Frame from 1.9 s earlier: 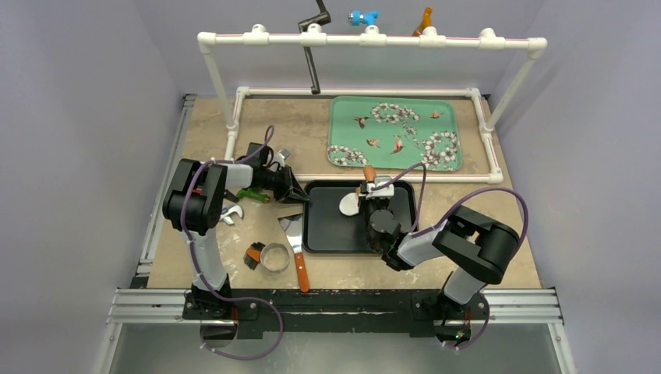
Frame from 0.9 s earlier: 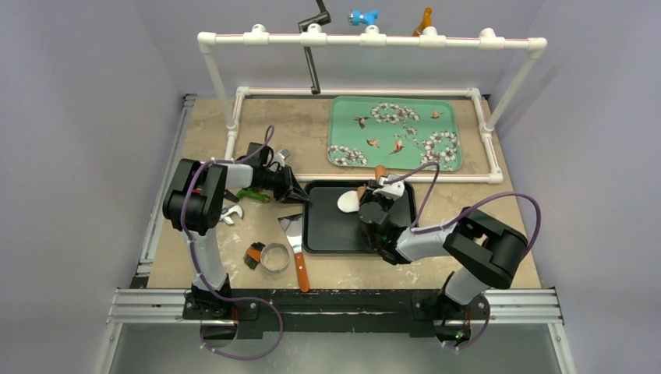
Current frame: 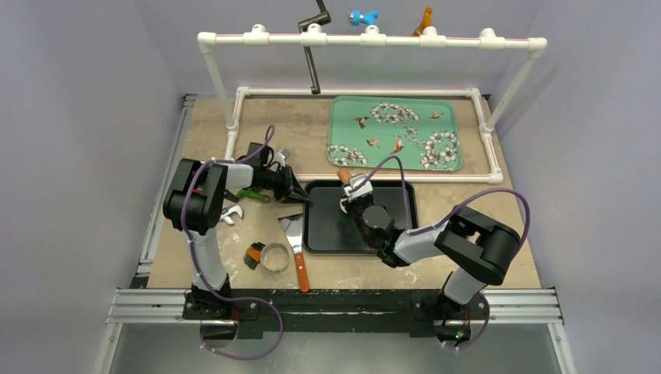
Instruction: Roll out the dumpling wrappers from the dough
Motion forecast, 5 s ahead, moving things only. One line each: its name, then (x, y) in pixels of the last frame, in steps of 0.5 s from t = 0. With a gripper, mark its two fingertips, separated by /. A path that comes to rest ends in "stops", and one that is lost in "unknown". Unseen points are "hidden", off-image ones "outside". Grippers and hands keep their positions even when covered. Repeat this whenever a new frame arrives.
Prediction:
wooden dough roller: (351, 192) (352, 196) (359, 191) (364, 187) stops
metal spatula with wooden handle: (296, 251) (296, 251) (296, 251) (296, 251) (296, 251) (296, 251) (296, 251) hidden hidden (318, 213) (346, 165)
metal ring cutter: (275, 257) (275, 257) (275, 257) (275, 257) (275, 257) (275, 257) (274, 258) (268, 268) (272, 263) (282, 250) (287, 250)
robot's left gripper: (308, 200)/(309, 199) (308, 200)/(309, 199) (308, 200)/(309, 199) (308, 200)/(309, 199) (302, 197)/(309, 192) (309, 200)/(317, 207) (312, 258)/(296, 280) (312, 268)/(302, 277) (319, 253)/(316, 258) (339, 215)/(338, 221) (359, 144)/(362, 148)
robot's right gripper: (344, 184)/(350, 181) (341, 191)/(347, 188) (356, 181)/(362, 179) (361, 175)/(367, 175) stops

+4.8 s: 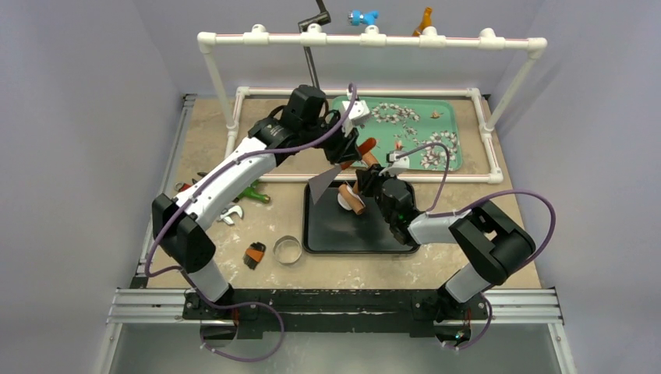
wooden dough roller: (362, 183) (366, 184) (366, 184) (366, 185) (366, 187) (357, 195) (340, 212) (331, 218) (327, 222) (327, 227) (327, 229)
white dough piece: (347, 199) (345, 199) (345, 199) (346, 201) (347, 204) (345, 214) (338, 233) stops
metal spatula with wooden handle: (342, 168) (355, 158) (359, 163) (356, 170) (350, 174) (339, 173) (322, 167) (320, 176) (329, 189) (337, 204) (338, 207)
robot's left gripper: (359, 152)/(361, 157) (367, 135)/(371, 138) (370, 143)/(374, 145) (368, 147)/(372, 149) (363, 155)/(366, 158) (352, 143)/(355, 145) (337, 143)/(339, 147) (333, 157)/(334, 161) (343, 174)/(343, 178) (356, 191)/(356, 195) (362, 200)/(360, 203)
robot's right gripper: (358, 171)/(364, 171) (364, 171)/(369, 173) (365, 171)/(370, 173) (364, 172)/(370, 174) (366, 173)/(371, 175) (355, 178)/(360, 177) (331, 205)/(334, 200) (318, 218)/(319, 212) (320, 222)/(320, 215) (321, 229)/(320, 221) (321, 233)/(320, 226)

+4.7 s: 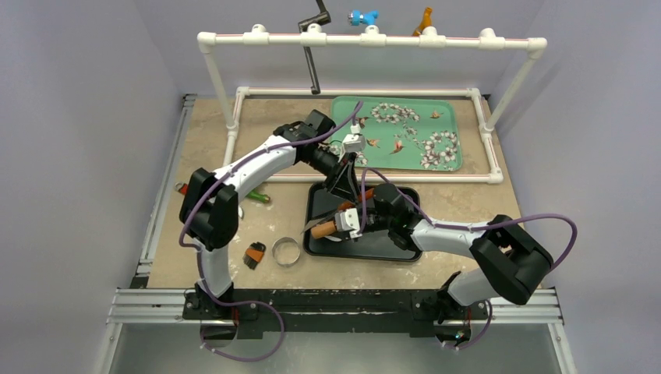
wooden dough roller: (327, 229) (327, 229) (328, 218) (352, 192) (357, 182) (376, 168) (385, 167) (377, 178) (356, 189) (350, 194) (414, 174)
white dough piece: (334, 232) (334, 232) (335, 230) (343, 213) (350, 202) (359, 187) (373, 189) (373, 205) (346, 221) (336, 229) (338, 228)
metal spatula with wooden handle: (338, 211) (338, 204) (324, 181) (313, 174) (308, 179) (304, 177) stops
robot's left gripper: (361, 199)/(360, 202) (361, 195)/(359, 199) (341, 165)/(342, 168) (330, 156)/(331, 159) (325, 159)/(326, 163) (323, 161)/(324, 164) (318, 157)/(319, 160) stops
robot's right gripper: (321, 232)/(320, 225) (321, 233)/(320, 226) (323, 216)/(324, 209) (346, 181)/(351, 179) (354, 170)/(361, 170) (364, 164)/(370, 164) (394, 159)/(401, 158) (363, 171)/(370, 169) (344, 182)/(349, 180) (344, 182)/(349, 180) (404, 153)/(410, 155)

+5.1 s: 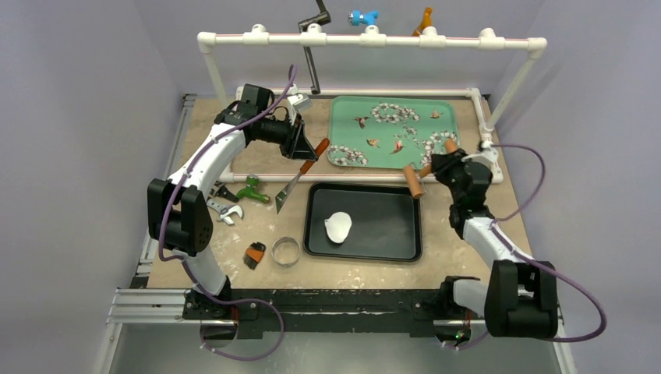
wooden dough roller: (432, 168) (476, 187) (477, 194) (472, 208) (473, 217) stops
metal spatula with wooden handle: (301, 174) (302, 174) (305, 175) (311, 178) (299, 189) (278, 205) stops
metal ring cutter: (286, 251) (286, 251) (286, 251) (286, 251) (286, 251) (286, 251) (286, 251) (286, 251) (286, 251) (296, 240) (320, 231)
robot's left gripper: (316, 154)/(318, 157) (317, 155)/(318, 157) (319, 155)/(320, 158) (327, 159)/(328, 162) (316, 164)/(318, 168) (298, 189)/(300, 193) (304, 195)/(306, 199) (301, 193)/(305, 213) (287, 225)/(285, 245) (286, 232)/(286, 233) (338, 208)/(338, 209)
robot's right gripper: (432, 155)/(437, 158) (482, 178)/(484, 183) (481, 198)/(482, 204) (482, 203)/(482, 210) (487, 198)/(489, 227) (481, 176)/(495, 202) (466, 165)/(485, 184) (433, 155)/(456, 163) (399, 162)/(422, 164) (386, 170)/(405, 168) (387, 170)/(408, 169)

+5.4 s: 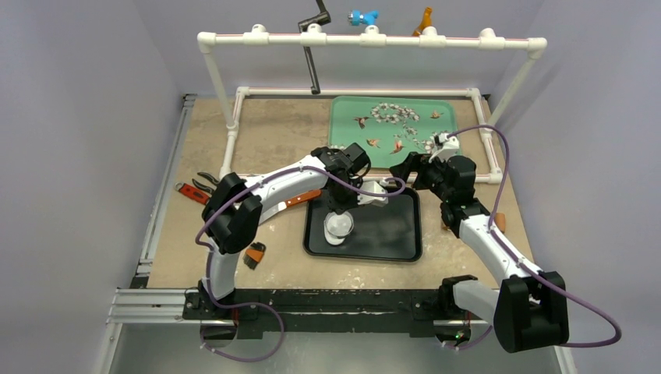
robot's left gripper: (341, 213)/(341, 214) (339, 215)/(339, 216) (340, 216)/(340, 217) (340, 217)/(340, 218) (340, 216)/(340, 217) (340, 209)/(340, 217) (340, 208)/(340, 219) (335, 200)/(337, 212) (322, 214)/(328, 219) (325, 212)/(332, 217) (329, 215)/(335, 219)
robot's right gripper: (391, 168)/(414, 167) (391, 168)/(415, 167) (391, 168)/(415, 167) (393, 170)/(417, 168) (395, 166)/(419, 164) (393, 163)/(419, 163) (389, 165)/(413, 162) (371, 187)/(385, 185) (345, 214)/(354, 212) (346, 215)/(351, 214) (351, 216)/(355, 215)

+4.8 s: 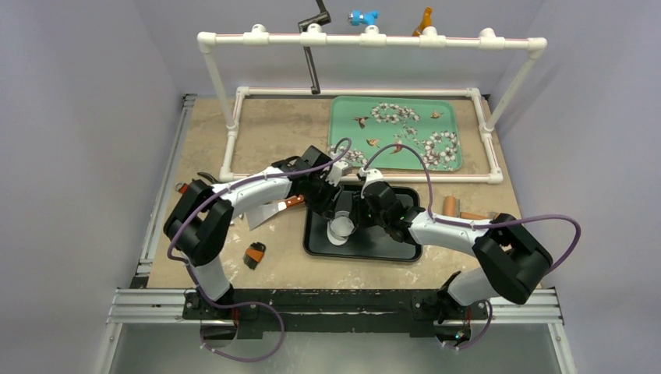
white dough piece: (339, 229) (339, 229) (339, 224) (340, 220) (340, 216) (340, 215) (343, 222) (342, 224) (340, 222) stops
robot's right gripper: (350, 215)/(355, 214) (352, 218)/(353, 218) (353, 212)/(354, 212) (351, 208)/(352, 207) (353, 214)/(354, 214) (351, 202)/(352, 202) (357, 214)/(358, 214) (355, 211)/(356, 211) (354, 211)/(355, 211) (353, 219)/(354, 219) (350, 209)/(351, 209)

